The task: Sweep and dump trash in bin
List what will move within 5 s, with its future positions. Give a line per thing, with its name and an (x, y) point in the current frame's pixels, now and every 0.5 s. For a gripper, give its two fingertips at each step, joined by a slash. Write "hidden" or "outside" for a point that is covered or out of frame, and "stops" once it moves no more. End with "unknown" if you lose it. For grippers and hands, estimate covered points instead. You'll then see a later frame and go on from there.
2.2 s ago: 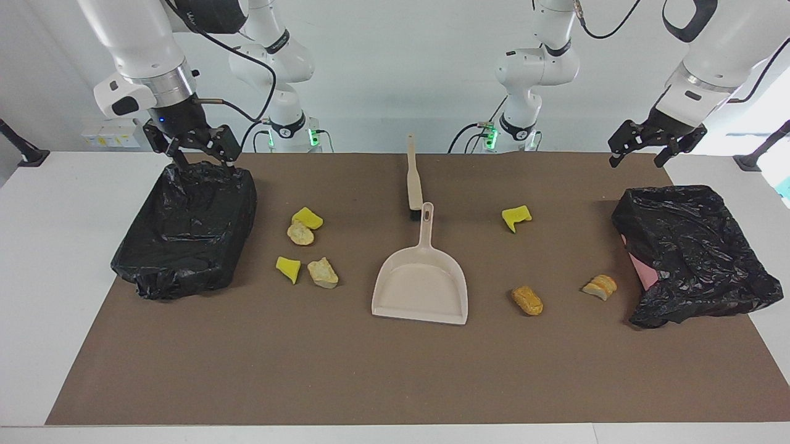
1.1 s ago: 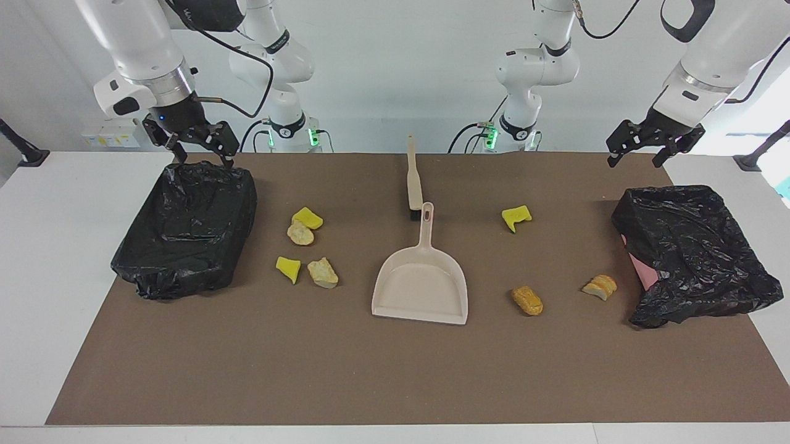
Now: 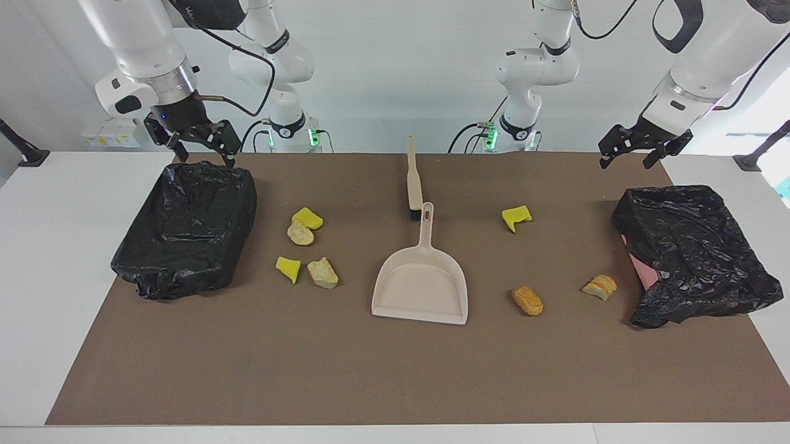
beige dustpan: (421, 276) (421, 276) (421, 276) (421, 276) (421, 276) (421, 276) (421, 276) (421, 276) (419, 278) (412, 287) (418, 293)
beige hand brush with black bristles: (413, 181) (413, 181) (413, 181) (413, 181) (413, 181) (413, 181) hidden (413, 181) hidden hidden (455, 202)
robot's left gripper: (604, 166)/(645, 165) (588, 169)/(628, 170) (582, 170)/(623, 173) (509, 174)/(546, 180) (445, 165)/(477, 172) (411, 160)/(441, 165) (397, 157)/(424, 162) (401, 159)/(418, 162) (402, 160)/(419, 163) (409, 164)/(417, 164) (436, 177)/(445, 176)
robot's right gripper: (187, 159)/(230, 166) (187, 159)/(230, 166) (185, 159)/(228, 166) (185, 165)/(228, 171) (224, 176)/(266, 182) (316, 219)/(354, 226) (385, 235)/(420, 241) (414, 238)/(447, 241) (412, 246)/(435, 248) (410, 253)/(422, 254) (394, 263)/(405, 259)

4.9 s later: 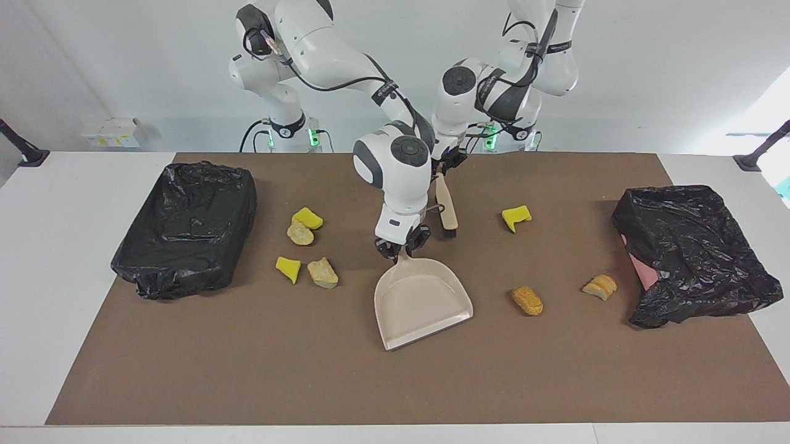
beige dustpan: (420, 294) (411, 289) (401, 284) (394, 284) (394, 284) (394, 284) (394, 284) (391, 272) (384, 271) (369, 270) (367, 270)
beige hand brush with black bristles: (444, 200) (511, 212) (540, 219) (614, 239) (616, 242) (620, 259) (606, 263) (529, 271) (519, 271) stops
orange-brown bread nugget: (527, 300) (527, 300) (527, 300) (527, 300) (527, 300) (527, 300) (527, 300) (500, 311) (495, 313) stops
tan crusty bread piece: (600, 287) (600, 287) (600, 287) (600, 287) (600, 287) (599, 288) (592, 290) (511, 294) (500, 294) stops
robot's left gripper: (431, 174)/(439, 173) (484, 185)/(492, 183) (555, 205)/(564, 203) (594, 216)/(604, 214) (615, 227)/(625, 225) (595, 239)/(604, 238) (544, 243)/(552, 243) (507, 244)/(516, 245) stops
robot's right gripper: (397, 261)/(409, 258) (380, 272)/(387, 263) (356, 287)/(357, 276) (357, 288)/(357, 277) (356, 288)/(356, 278) (356, 288)/(356, 278) (353, 287)/(353, 277) (351, 282)/(349, 272) (338, 279)/(337, 268) (330, 272)/(329, 261) (327, 268)/(328, 258)

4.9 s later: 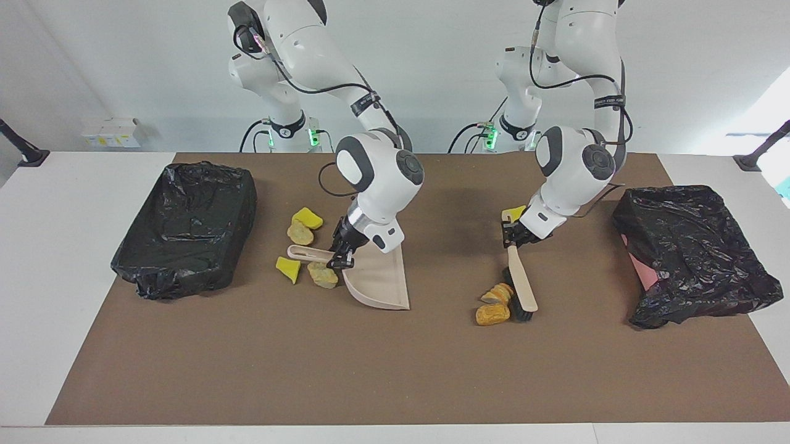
beige hand brush with black bristles: (518, 273) (512, 273) (501, 273) (501, 301) (476, 291) (439, 267) (440, 249) (489, 235) (515, 204) (513, 193) (492, 220)
orange-brown bread nugget: (492, 314) (486, 317) (470, 322) (470, 322) (453, 315) (412, 300) (389, 298) stops
tan crusty bread piece: (497, 295) (490, 296) (468, 296) (468, 296) (453, 289) (411, 270) (380, 261) stops
notched yellow sponge piece: (516, 217) (516, 217) hidden (516, 217) (516, 217) (516, 217) (516, 217) (516, 217) (516, 217) (507, 224) (481, 240)
robot's left gripper: (506, 247)/(514, 248) (489, 243)/(498, 245) (492, 245)/(501, 246) (495, 272)/(504, 273) (466, 257)/(475, 260) (419, 231)/(428, 234) (431, 221)/(439, 223) (475, 207)/(484, 204) (494, 181)/(499, 175) (490, 178)/(496, 172) (471, 202)/(478, 199)

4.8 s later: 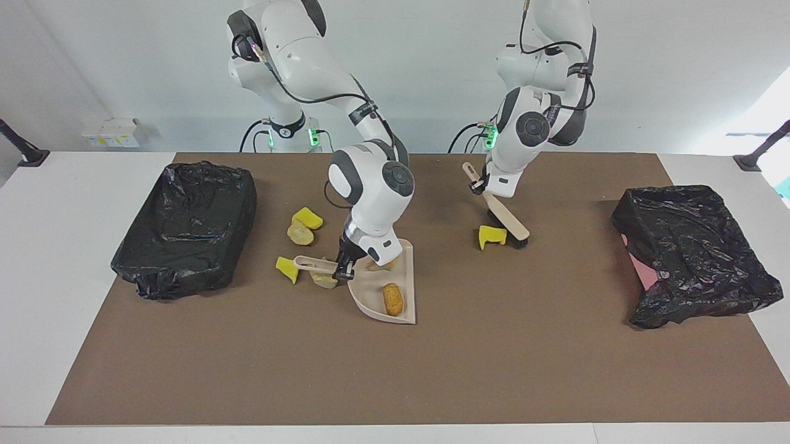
beige dustpan: (374, 280) (374, 280) (374, 280) (374, 280) (370, 284) (329, 282) (257, 236) (194, 204) (170, 198) (139, 191) (127, 186)
beige hand brush with black bristles: (500, 211) (472, 238) (434, 248) (425, 257) (442, 244) (439, 201) (443, 190) stops
orange-brown bread nugget: (393, 300) (393, 300) (393, 300) (393, 300) (388, 305) (343, 305) (269, 258) (211, 222) (190, 216) (171, 210) (163, 206)
tan crusty bread piece: (380, 263) (380, 263) (373, 262) (370, 261) (368, 266) (331, 264) (262, 221) (200, 189) (174, 183) (164, 179) (192, 185)
notched yellow sponge piece: (491, 236) (458, 250) (420, 259) (401, 265) (397, 273) (361, 271) (291, 226) (230, 193) (206, 188) (191, 191) (177, 206)
robot's left gripper: (479, 193)/(485, 189) (454, 216)/(462, 214) (413, 229)/(421, 229) (412, 237)/(419, 237) (442, 216)/(450, 216) (425, 179)/(433, 178) (428, 171)/(439, 169) (430, 193)/(458, 187) (464, 219)/(494, 213) (532, 219)/(565, 218) (576, 201)/(617, 201)
robot's right gripper: (336, 278)/(337, 268) (336, 278)/(337, 268) (335, 278)/(337, 268) (335, 279)/(337, 268) (333, 282)/(336, 272) (284, 278)/(290, 267) (211, 231)/(218, 221) (152, 201)/(158, 191) (111, 194)/(113, 184) (99, 184)/(99, 174) (78, 173)/(78, 163)

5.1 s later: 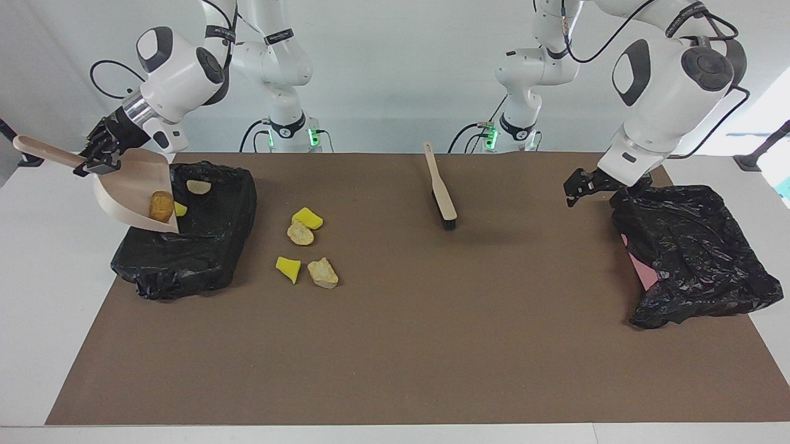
beige dustpan: (126, 185) (126, 184) (133, 173) (151, 185) (204, 213) (303, 261) (393, 301) (431, 301) (449, 304) stops
orange-brown bread nugget: (162, 206) (165, 209) (201, 246) stops
tan crusty bread piece: (197, 186) (212, 178) (214, 187) (214, 190) hidden hidden (214, 190) stops
notched yellow sponge piece: (175, 208) (169, 223) (163, 223) (164, 221) hidden hidden (164, 221) stops
robot's left gripper: (581, 196)/(621, 197) (589, 181)/(632, 183) (599, 169)/(642, 171) (603, 166)/(646, 167) (606, 168)/(649, 170) (603, 166)/(646, 168) (601, 164)/(644, 166) (599, 163)/(642, 165) (597, 163)/(640, 165) (596, 162)/(639, 164) (588, 168)/(630, 171)
robot's right gripper: (79, 173)/(79, 162) (79, 154)/(80, 144) (87, 153)/(89, 143) (124, 187)/(130, 177) (225, 227)/(235, 220) (321, 258)/(334, 254) (393, 265)/(406, 263) (421, 267)/(433, 265) (436, 269)/(448, 269) (436, 263)/(457, 262) (432, 215)/(461, 212)

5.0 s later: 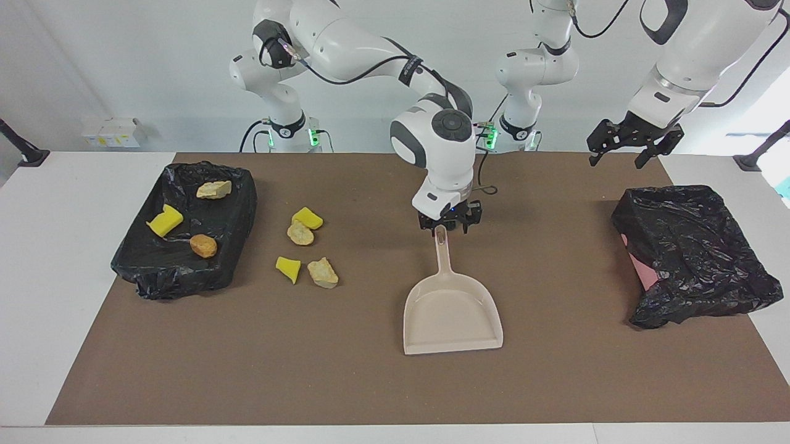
beige dustpan: (452, 306) (452, 306) (452, 306) (452, 306) (452, 306) (452, 306) (460, 314) (476, 314) (499, 295) (496, 281) (448, 243)
beige hand brush with black bristles: hidden (441, 191) (441, 191) (441, 191) (441, 191) (414, 174) (351, 173) (307, 183) (295, 189) (296, 195) (324, 214)
yellow sponge chunk: (307, 218) (307, 218) (307, 218) (307, 218) (307, 218) (307, 218) (307, 218) (307, 218) (307, 218) (310, 219) (341, 230)
pale oval bread piece: (300, 233) (300, 233) (300, 233) (300, 233) (300, 233) (300, 233) (300, 233) (300, 233) (300, 233) (303, 234) (336, 247)
robot's left gripper: (588, 168)/(630, 171) (532, 211)/(574, 217) (465, 241)/(503, 245) (430, 253)/(465, 255) (424, 257)/(457, 258) (437, 259)/(448, 260) (453, 264)/(465, 264) (490, 257)/(503, 260) (535, 239)/(547, 246) (522, 227)/(529, 237) (477, 213)/(481, 223)
robot's right gripper: (432, 215)/(461, 212) (419, 162)/(445, 158) (414, 161)/(437, 157) (423, 160)/(439, 157) (427, 157)/(435, 156) (394, 135)/(402, 136) (341, 141)/(349, 144) (299, 151)/(308, 155) (301, 154)/(309, 157) (313, 168)/(322, 170) (329, 182)/(337, 183)

